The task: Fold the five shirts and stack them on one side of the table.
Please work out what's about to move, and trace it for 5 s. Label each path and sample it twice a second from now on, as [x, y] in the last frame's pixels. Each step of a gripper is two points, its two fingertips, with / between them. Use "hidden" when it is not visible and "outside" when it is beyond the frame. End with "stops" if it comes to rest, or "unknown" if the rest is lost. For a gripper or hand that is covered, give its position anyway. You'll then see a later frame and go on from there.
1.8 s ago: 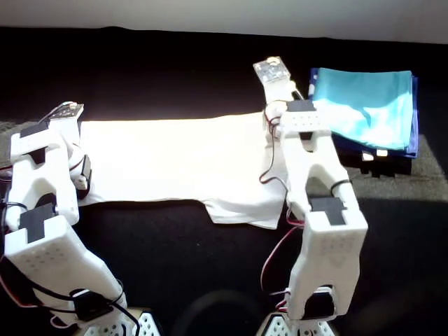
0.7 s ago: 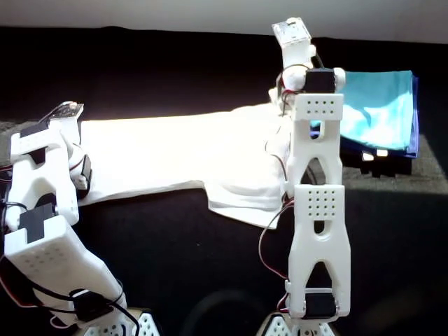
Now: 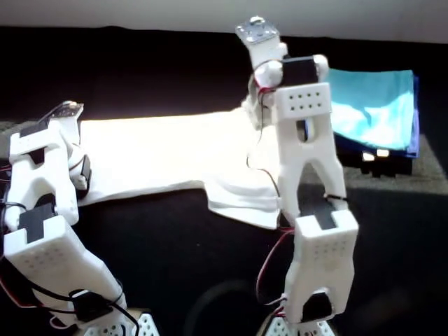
right gripper: [262, 133]/[281, 129] [258, 198]/[281, 192] [260, 199]/[281, 192] [265, 198]/[280, 193] [278, 197]/[283, 195] [277, 207]/[283, 205] [272, 211]/[282, 207] [253, 213]/[270, 205] [236, 217]/[251, 210] [240, 208]/[246, 205] [248, 179]/[254, 177]

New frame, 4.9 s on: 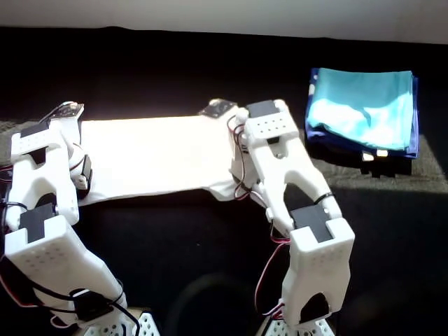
right gripper: [249, 185]/[254, 183] [247, 156]/[253, 154] [245, 134]/[251, 132] [238, 138]/[245, 135] [231, 142]/[239, 139] [225, 145]/[233, 142] [220, 149]/[227, 146] [214, 152]/[221, 149] [195, 153]/[201, 150] [177, 172]/[183, 169] [175, 169]/[181, 166]

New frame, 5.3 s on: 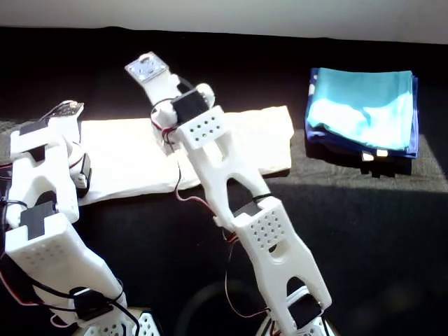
white T-shirt: [184, 152] [184, 152] [185, 152] [187, 151] [171, 155] [128, 163] [151, 153] [169, 149] [175, 148] stops
left gripper: [78, 183]/[83, 184] [71, 166]/[86, 168] [78, 164]/[101, 166] [91, 164]/[103, 165] [80, 167]/[86, 167] [40, 169]/[46, 168] [121, 151]/[127, 152] [182, 136]/[188, 137] [209, 137]/[220, 142] [192, 120]/[207, 123] [186, 154]/[192, 156]
right gripper: [176, 153]/[183, 150] [221, 133]/[228, 131] [261, 160]/[268, 158] [302, 207]/[309, 207] [321, 243]/[327, 244] [314, 256]/[321, 256] stops

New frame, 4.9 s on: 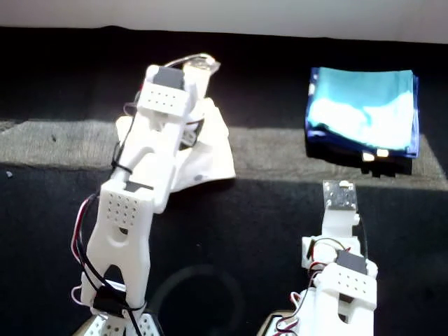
left gripper: [178, 148]/[185, 149] [216, 181]/[221, 183] [220, 154]/[225, 156] [205, 135]/[210, 137] [203, 137]/[208, 139] [196, 127]/[202, 129] [162, 128]/[167, 129] [144, 131]/[150, 133] [133, 114]/[139, 116] [100, 165]/[108, 166] [83, 209]/[88, 209]
right gripper: [314, 256]/[321, 257] [314, 256]/[321, 257] [314, 256]/[321, 257] [314, 256]/[321, 257] [314, 256]/[321, 257] [314, 256]/[321, 257] [314, 256]/[321, 257] [317, 250]/[323, 251] [317, 215]/[325, 215] [266, 166]/[282, 162] [218, 131]/[246, 127]

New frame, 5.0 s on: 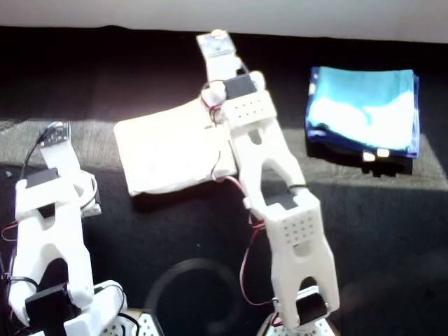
white T-shirt: [174, 148] [174, 148] [174, 148] [234, 121] [294, 93] [335, 87] [358, 98] [366, 103] stops
left gripper: [83, 209]/[88, 209] [87, 219]/[93, 218] stops
right gripper: [218, 131]/[246, 127] [206, 139]/[235, 135] [209, 145]/[221, 142] [255, 122]/[265, 121] [301, 100]/[309, 100] [353, 91]/[359, 91] [388, 108]/[395, 109] [398, 113]/[405, 114] [393, 100]/[406, 101] [389, 103]/[411, 104] [375, 112]/[399, 112]

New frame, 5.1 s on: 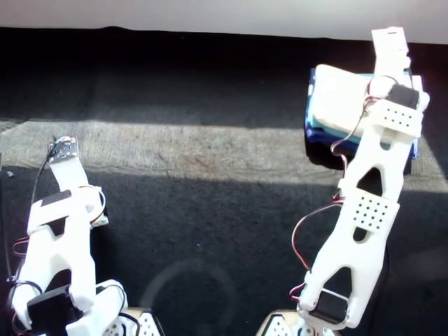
right gripper: [372, 114]/[396, 113] [393, 108]/[400, 109] [400, 85]/[406, 88] [399, 93]/[405, 96] [398, 101]/[405, 103] [401, 94]/[412, 98] [389, 85]/[401, 90] [358, 102]/[366, 103] [343, 118]/[349, 119] [351, 104]/[357, 105] [324, 146]/[331, 146]

